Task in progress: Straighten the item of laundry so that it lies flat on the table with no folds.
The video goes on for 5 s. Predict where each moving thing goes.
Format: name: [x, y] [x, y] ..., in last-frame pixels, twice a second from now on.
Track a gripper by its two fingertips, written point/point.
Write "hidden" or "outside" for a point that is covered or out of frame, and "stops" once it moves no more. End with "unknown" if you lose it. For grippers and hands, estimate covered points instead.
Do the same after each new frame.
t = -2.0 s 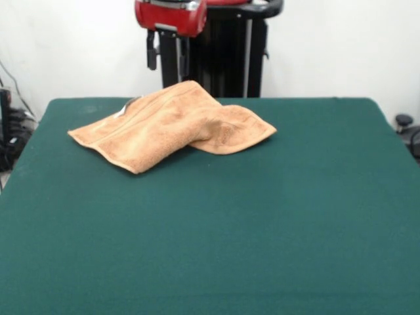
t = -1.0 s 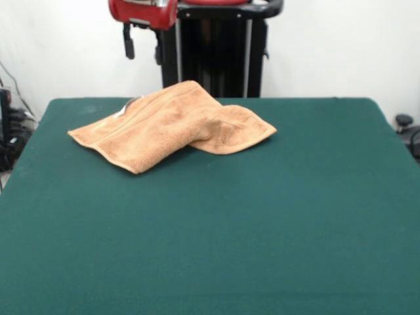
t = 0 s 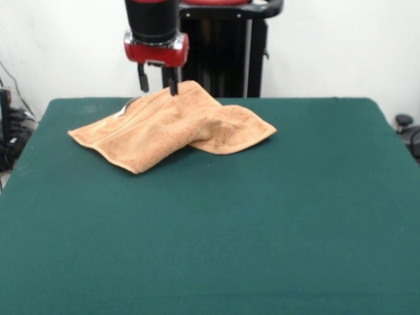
gripper: [173, 95]/[152, 93] [171, 114]/[151, 111] [165, 127]/[144, 124] [160, 136]/[139, 133] [159, 143]/[137, 140] [148, 151]/[125, 148] [138, 158]/[115, 154] [129, 160]/[106, 156] [135, 158]/[111, 154] [142, 130]/[118, 127] [151, 119]/[129, 116]

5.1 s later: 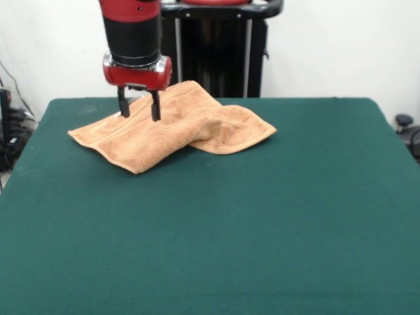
gripper: [154, 119]/[132, 116] [167, 125]/[145, 123] [182, 127]/[161, 127] [190, 130]/[170, 129] [202, 132]/[182, 132] [199, 128]/[179, 128] [188, 119]/[167, 118] [194, 117]/[173, 116] [214, 119]/[192, 119] [225, 126]/[204, 126] [226, 132]/[205, 133]

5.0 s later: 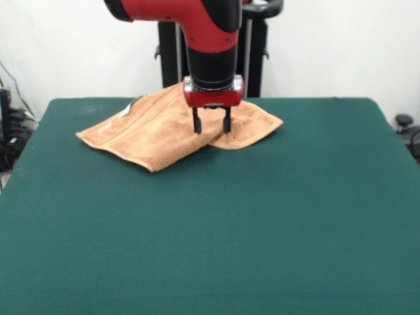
gripper: [226, 131]/[205, 132] [230, 141]/[209, 141] [228, 145]/[207, 145] [221, 146]/[200, 145] [215, 150]/[195, 150] [199, 153]/[178, 152] [181, 158]/[159, 156] [175, 162]/[153, 159] [174, 162]/[153, 159] [173, 167]/[151, 165] [173, 173]/[151, 170]

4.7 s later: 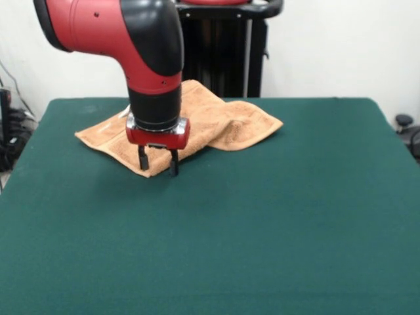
orange towel: [178, 128] [178, 128] [178, 128] [178, 128] [178, 128] [178, 127] [178, 127] [178, 126] [178, 128] [175, 138] [172, 140]
gripper: [173, 173]/[152, 170] [173, 173]/[151, 170] [173, 173]/[151, 170] [172, 172]/[150, 168] [171, 172]/[150, 168] [164, 171]/[153, 169] [157, 169]/[157, 169] [155, 165]/[155, 165] [136, 143]/[136, 143] [124, 125]/[124, 125] [121, 120]/[121, 120]

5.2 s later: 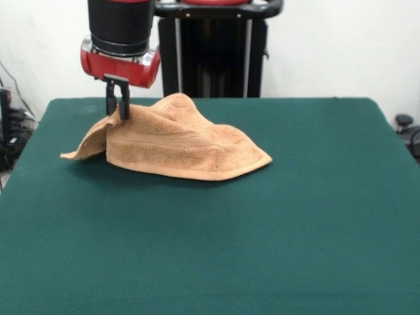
gripper: [120, 118]/[120, 118] [123, 116]/[123, 116] [126, 135]/[126, 135] [134, 154]/[134, 154] [135, 159]/[135, 159] [134, 158]/[133, 158] [128, 155]/[128, 155] [124, 153]/[124, 153] stops

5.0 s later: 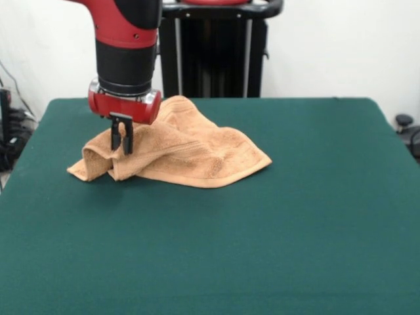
gripper: [124, 152]/[124, 152] [133, 153]/[109, 147] [132, 152]/[108, 147] [130, 142]/[105, 137] [131, 134]/[106, 129] [156, 140]/[131, 135] [175, 152]/[151, 148] [175, 158]/[151, 154] [178, 164]/[155, 161] [181, 170]/[158, 166] [180, 170]/[158, 166]

